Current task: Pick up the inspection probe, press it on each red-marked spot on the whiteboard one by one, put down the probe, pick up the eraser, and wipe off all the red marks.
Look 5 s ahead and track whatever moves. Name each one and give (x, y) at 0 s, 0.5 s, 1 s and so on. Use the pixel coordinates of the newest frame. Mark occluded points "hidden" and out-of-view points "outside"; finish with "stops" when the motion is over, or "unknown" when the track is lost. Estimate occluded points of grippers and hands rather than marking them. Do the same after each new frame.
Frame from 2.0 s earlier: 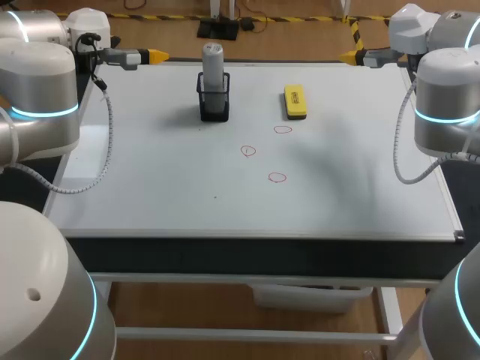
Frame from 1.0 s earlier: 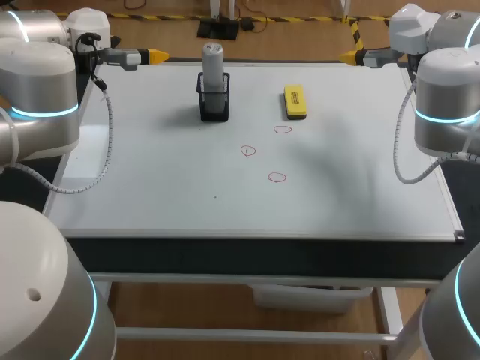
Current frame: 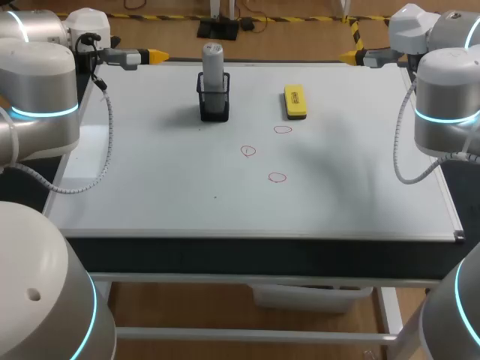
gray cylindrical probe: (214, 78) (214, 78) (214, 78) (214, 78) (214, 78) (214, 78) (214, 78) (214, 78) (216, 79) (214, 66) (206, 45)
robot's left gripper: (141, 47) (141, 47) (148, 48) (164, 52) (188, 56) (214, 62) (227, 60) (229, 61) (227, 63) (224, 48) (219, 20)

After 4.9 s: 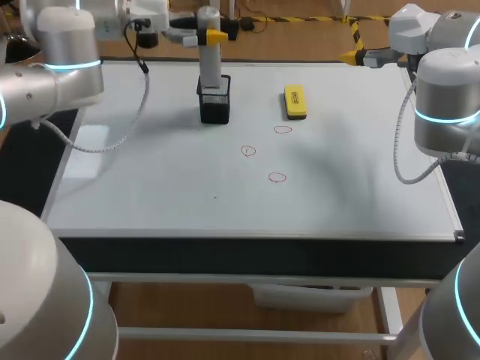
gray cylindrical probe: (210, 47) (188, 34) (157, 44) (139, 67) (131, 75) (127, 80) stops
robot's left gripper: (220, 26) (198, 10) (166, 21) (146, 44) (135, 56) stops
robot's right gripper: (363, 40) (363, 40) (363, 40) (363, 40) (363, 40) (355, 50) (329, 54) (322, 51) (315, 52) (303, 69) (304, 77)

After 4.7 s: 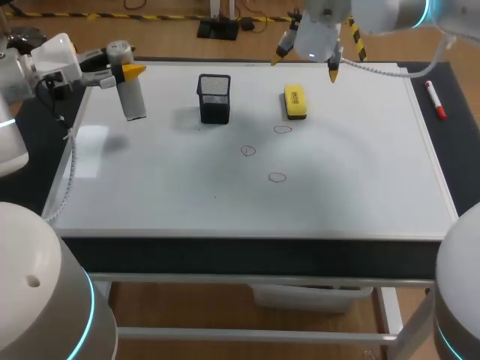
gray cylindrical probe: (127, 80) (127, 80) (127, 80) (127, 80) (127, 80) (127, 80) (127, 80) (127, 80) (127, 80) (127, 80) (140, 88)
yellow whiteboard eraser: (295, 102) (295, 102) (295, 102) (295, 102) (295, 102) (296, 101) (304, 95) (329, 93) (359, 99) (379, 102) (384, 103)
robot's right gripper: (304, 73) (303, 81) (302, 93) (300, 98) (296, 102) (296, 103) (303, 96) (330, 94) (360, 100) (382, 105) (384, 105)

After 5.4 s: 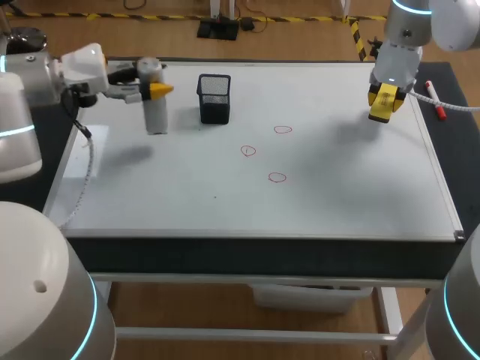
gray cylindrical probe: (153, 96) (189, 107) (216, 110) (233, 114) (240, 117) (243, 119) (244, 119) (237, 113) (219, 99) (191, 95) (158, 97)
robot's left gripper: (163, 76) (200, 88) (227, 90) (245, 94) (251, 97) (253, 99) (253, 99) (254, 98) (236, 81) (198, 72) (160, 76)

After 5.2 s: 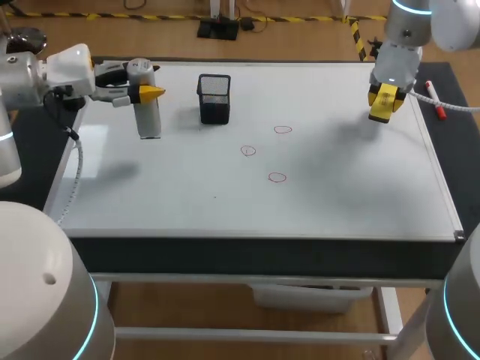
yellow whiteboard eraser: (384, 103) (383, 102) (353, 114) (315, 128) (279, 142) (253, 148) (244, 151) (246, 154) (252, 153) (260, 150) (259, 142)
robot's right gripper: (384, 105) (384, 105) (356, 110) (317, 126) (279, 145) (251, 150) (243, 152) (246, 155) (251, 154) (262, 151) (263, 142)

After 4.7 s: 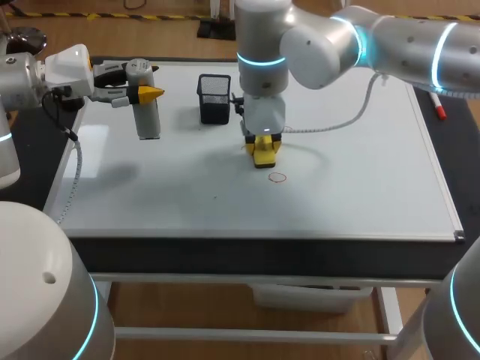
gray cylindrical probe: (144, 99) (144, 99) (144, 99) (144, 99) (144, 99) (144, 99) (144, 99) (144, 99) (144, 99) (150, 98) (159, 96)
yellow whiteboard eraser: (264, 148) (256, 137) (245, 145) (245, 148) (253, 147) (264, 139) (282, 129) (320, 121) (359, 112) (376, 108) (377, 108)
robot's right gripper: (264, 150) (257, 135) (243, 147) (245, 149) (252, 149) (264, 144) (280, 128) (325, 107) (367, 109) (380, 111) (380, 111)

